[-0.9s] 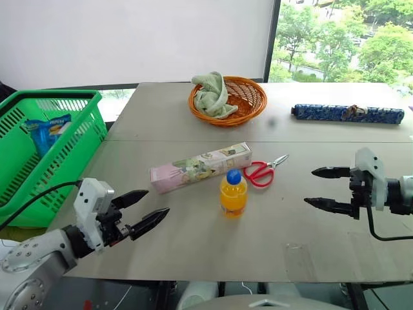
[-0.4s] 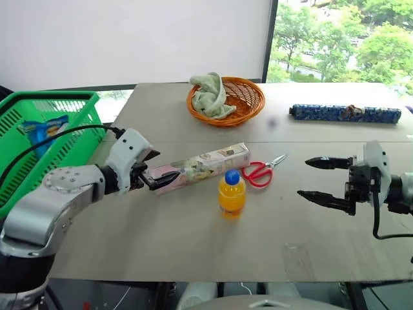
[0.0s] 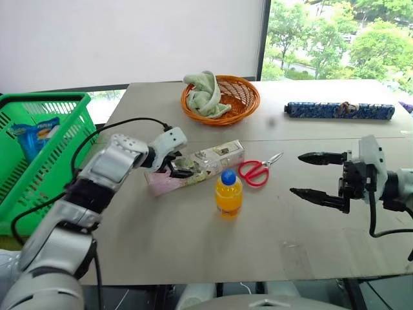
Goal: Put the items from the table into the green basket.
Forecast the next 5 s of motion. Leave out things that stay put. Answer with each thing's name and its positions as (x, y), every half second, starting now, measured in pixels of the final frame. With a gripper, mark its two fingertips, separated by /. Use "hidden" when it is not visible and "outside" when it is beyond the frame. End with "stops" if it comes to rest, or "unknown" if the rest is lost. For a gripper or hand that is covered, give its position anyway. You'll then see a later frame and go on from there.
long pink box: (195, 168) (193, 175) (190, 176) (123, 132) hidden hidden hidden hidden hidden hidden hidden
orange juice bottle with blue cap: (228, 194) (221, 195) (220, 196) (220, 196) (226, 195) (229, 194) (229, 194) (226, 195) (222, 194) (221, 194) (213, 187)
red-handled scissors: (258, 171) (258, 175) (257, 177) (257, 177) (263, 179) (267, 180) (267, 180) (263, 179) (260, 177) stops
left gripper: (182, 155)/(194, 173) (186, 164)/(201, 185) (185, 168)/(197, 185) (124, 134)/(137, 140) outside outside (13, 107)/(33, 123) (99, 130)/(119, 146) (183, 168)/(198, 188) (215, 184)/(225, 207) (212, 183)/(225, 199)
right gripper: (297, 158)/(289, 189) (296, 159)/(288, 191) (292, 154)/(283, 188) (256, 118)/(243, 152) (208, 88)/(196, 123) (187, 80)/(179, 118) (191, 87)/(184, 126) (226, 103)/(219, 138) (270, 143)/(266, 178) (283, 161)/(280, 197) (267, 153)/(262, 189)

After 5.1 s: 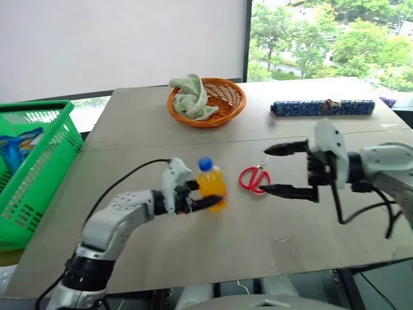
orange juice bottle with blue cap: (211, 185) (9, 113) (18, 141) (36, 156) (14, 177) (2, 194) hidden hidden (3, 201) (13, 189) (30, 167)
red-handled scissors: (256, 177) (264, 180) (265, 180) (270, 181) (255, 178) (245, 176) (241, 175) (240, 175) (241, 173) (219, 174) (182, 177)
left gripper: (210, 183)/(224, 197) (6, 102)/(15, 103) (4, 114)/(15, 116) (46, 94)/(85, 99) (177, 141)/(203, 150) (245, 163)/(259, 176) (245, 167)/(256, 178) (242, 168)/(248, 178) (238, 173)/(242, 179) (214, 177)/(220, 182) (177, 183)/(184, 186)
right gripper: (263, 152)/(258, 187) (192, 103)/(179, 139) (185, 99)/(171, 134) (204, 99)/(190, 131) (269, 127)/(254, 155) (307, 148)/(291, 173) (315, 158)/(299, 185) (310, 154)/(296, 182) (308, 155)/(293, 183) (293, 153)/(280, 182) (269, 149)/(262, 181)

